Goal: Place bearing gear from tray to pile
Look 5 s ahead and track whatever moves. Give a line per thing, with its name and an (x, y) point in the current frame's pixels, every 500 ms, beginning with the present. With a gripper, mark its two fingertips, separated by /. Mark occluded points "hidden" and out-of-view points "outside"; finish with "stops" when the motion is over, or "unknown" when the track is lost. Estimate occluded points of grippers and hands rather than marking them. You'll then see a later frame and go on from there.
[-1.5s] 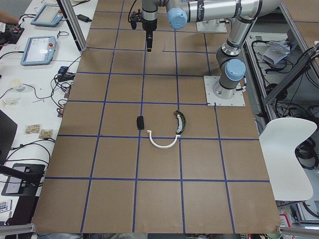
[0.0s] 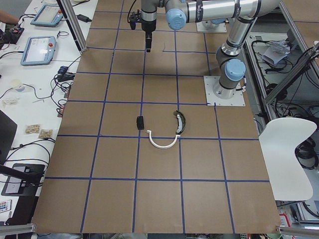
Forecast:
robot's left gripper: (149, 52)/(149, 42) (147, 53)/(147, 43) (148, 53)/(148, 43) (148, 53)/(148, 43) (148, 57)/(148, 47) (148, 56)/(148, 46) (147, 53)/(148, 44) (150, 53)/(151, 45) (151, 56)/(153, 48) (151, 57)/(153, 50) (152, 56)/(153, 53)
robot's right gripper: outside (151, 27)/(151, 25) (152, 43)/(152, 41) (152, 43)/(152, 40) (149, 32)/(149, 26) (155, 3)/outside outside outside outside outside outside

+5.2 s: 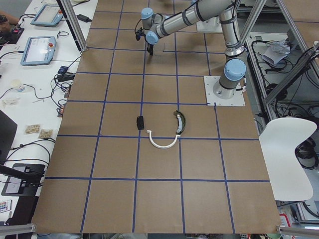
small black bearing gear: (152, 53) (147, 64) (143, 74) (142, 89) (149, 115) (151, 122) (152, 127) (153, 128) (156, 127) stops
small black bearing gear: hidden hidden hidden hidden hidden hidden hidden (154, 14) (151, 30) (150, 43) hidden
robot's left gripper: (152, 55)/(152, 53) (147, 56)/(147, 53) (141, 70)/(142, 68) (144, 94)/(145, 91) (153, 117)/(153, 113) (155, 125)/(155, 122) (156, 127)/(156, 123) (157, 128)/(158, 124) (158, 128)/(158, 123) (157, 130)/(159, 117) (145, 110)/(147, 98)
robot's right gripper: outside outside outside outside outside outside outside (154, 14)/(154, 13) (150, 40)/(150, 38) (150, 44)/(150, 42) (148, 38)/(150, 32)

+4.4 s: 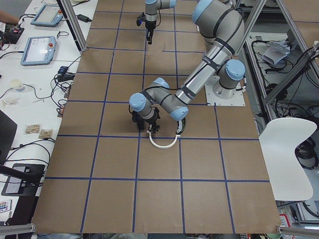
small black bearing gear: (150, 43) hidden hidden hidden (148, 51) (148, 51) (148, 51) (148, 51) (146, 54) (141, 62) (137, 70)
robot's left gripper: (158, 129)/(159, 120) (149, 118)/(151, 106) (139, 85)/(142, 75) (141, 62)/(143, 53) (146, 53)/(147, 45) (148, 53)/(149, 45) (149, 55)/(150, 47) (149, 55)/(149, 48) (149, 53)/(149, 51) (145, 53)/(145, 51) (138, 68)/(139, 66)
robot's right gripper: (150, 44)/(150, 42) (148, 42)/(150, 36) (151, 16)/(153, 9) outside outside outside outside outside outside stops

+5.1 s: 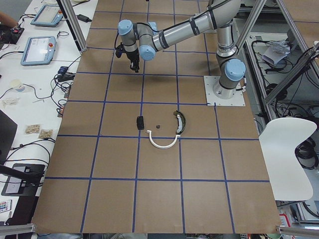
small black bearing gear: (136, 71) (141, 93) (146, 113) (150, 117) (153, 121) (156, 124) (159, 123) stops
robot's left gripper: (138, 70)/(138, 68) (142, 94)/(143, 91) (150, 114)/(151, 111) (153, 120)/(154, 117) (157, 123)/(158, 119) (160, 124)/(160, 121) (161, 124)/(162, 120) (161, 125)/(162, 119) (158, 122)/(160, 110) (142, 95)/(145, 83) (142, 61)/(145, 51)

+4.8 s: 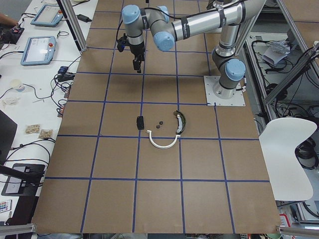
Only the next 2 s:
robot's left gripper: (140, 74)/(143, 63) (145, 52)/(148, 42) (150, 48)/(152, 38) stops

